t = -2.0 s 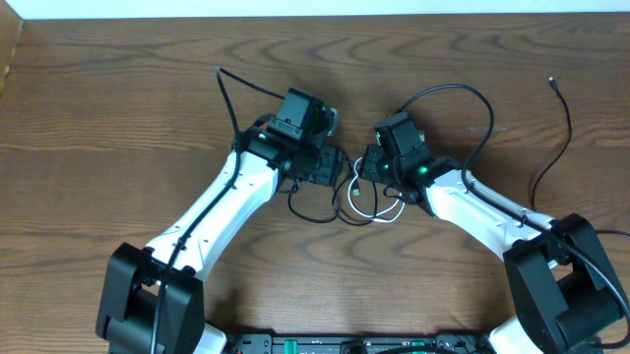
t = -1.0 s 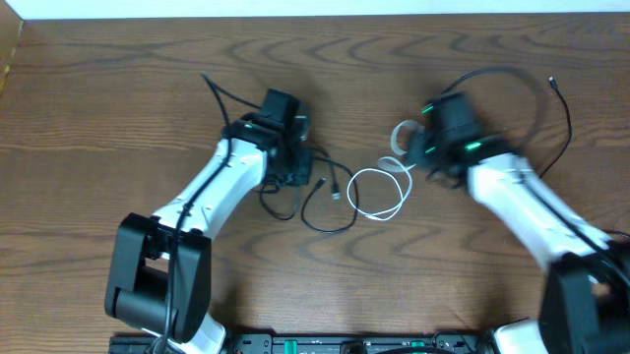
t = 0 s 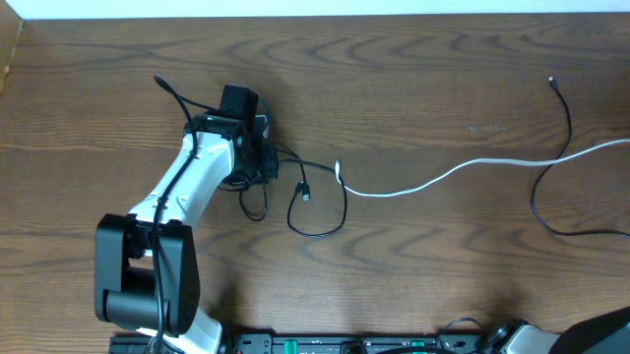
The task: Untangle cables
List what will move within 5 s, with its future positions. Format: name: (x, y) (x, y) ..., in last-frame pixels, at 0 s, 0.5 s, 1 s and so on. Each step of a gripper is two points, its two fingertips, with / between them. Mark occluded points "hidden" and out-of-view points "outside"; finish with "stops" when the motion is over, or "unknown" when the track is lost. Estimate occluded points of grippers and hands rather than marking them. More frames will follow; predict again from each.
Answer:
short black USB cable: (297, 191) (301, 190) (300, 190) (299, 191) (299, 191) (299, 191) (299, 191) (299, 191) (296, 192) (295, 193) (310, 189)
white USB cable: (480, 169) (491, 188) (498, 188) (506, 182) (506, 182) (506, 182) (506, 180) (514, 174) (557, 155) (578, 152) (555, 178)
robot's left gripper: (265, 176)/(266, 176) (265, 176)/(266, 176) (265, 176)/(266, 176) (265, 176)/(266, 176) (265, 176)/(266, 176) (265, 177)/(266, 177) (264, 177)/(266, 177) (264, 178)/(266, 178) (264, 178)/(266, 178) (265, 178)/(266, 178) (301, 147)/(303, 147)
robot's right gripper: outside outside outside (552, 130)/(590, 158) (505, 173)/(545, 204) (503, 186)/(522, 221) (520, 206)/(520, 207) (549, 174)/(549, 174) outside (628, 129)/outside (580, 121)/(613, 149)

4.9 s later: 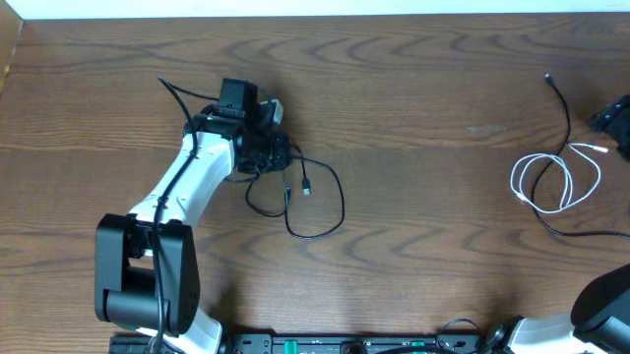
short black USB cable: (298, 194) (356, 170) (390, 173) (404, 174) (404, 175) (400, 181) (396, 189) (392, 198) (392, 205) (475, 144) (592, 152)
robot's left gripper: (291, 157)/(293, 156) (382, 130)/(387, 130) (316, 156)/(352, 156) (236, 172)/(279, 169) (219, 176)/(262, 170) stops
robot's right gripper: (590, 120)/(622, 150) (548, 115)/(586, 139) (501, 119)/(545, 134) (429, 139)/(472, 139) (408, 161)/(441, 163) (422, 194)/(442, 198) (422, 201)/(439, 205) (428, 199)/(428, 199) (430, 189)/(430, 189) (527, 112)/(527, 112) outside

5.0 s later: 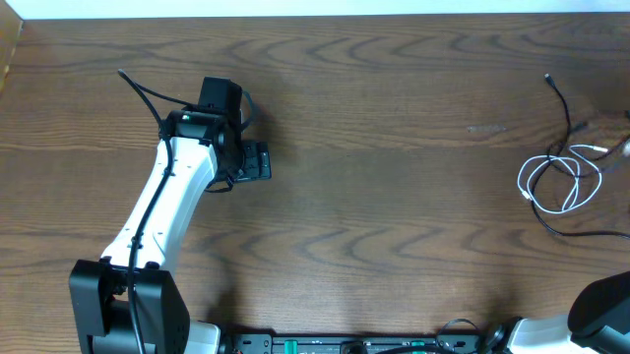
robot's left gripper: (219, 176)/(262, 170) (221, 167)/(264, 161) (233, 157)/(275, 151) (217, 207)/(261, 203) (208, 210)/(254, 206) (184, 230)/(235, 227) (179, 234)/(231, 232) stops
robot's right gripper: outside (573, 99)/(616, 129) (461, 114)/(509, 114) (445, 169)/(493, 171) (442, 188)/(489, 191) (453, 193)/(506, 189) (454, 214)/(506, 211) (454, 215)/(506, 212) (477, 199)/(535, 197) (487, 186)/(549, 181) (479, 188)/(540, 180)

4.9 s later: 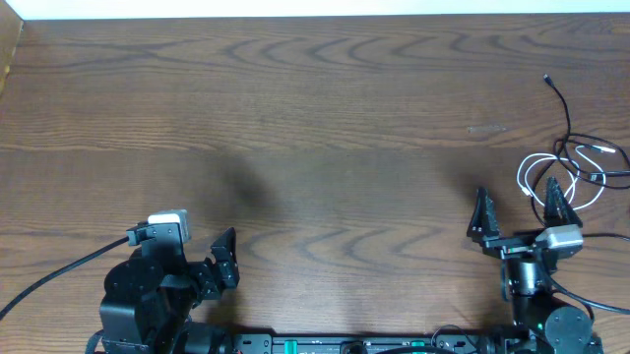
robot's right gripper: (483, 187)/(545, 180) (461, 198)/(519, 188) (462, 199)/(520, 188) (461, 203)/(518, 192) (461, 203)/(518, 192) (461, 203)/(518, 192) (461, 203)/(518, 192) (461, 203)/(518, 192) (463, 202)/(519, 193) (468, 198)/(524, 196) (483, 194)/(539, 198)

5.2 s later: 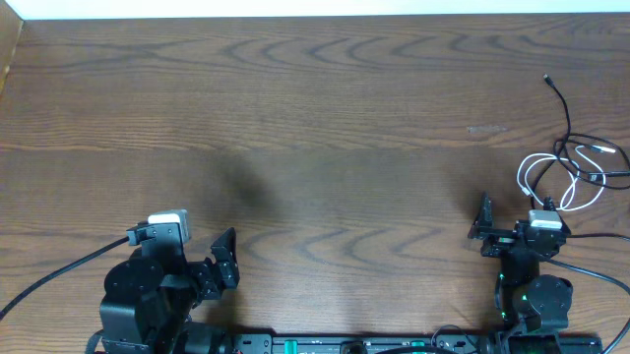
robot's left gripper: (179, 234)/(231, 232) (179, 234)/(231, 232) (179, 234)/(231, 232) (179, 234)/(231, 232) (179, 234)/(231, 232) (179, 234)/(231, 232) (179, 234)/(231, 232) (174, 233)/(225, 229) (173, 204)/(222, 200) (172, 187)/(223, 187) (179, 201)/(227, 198)

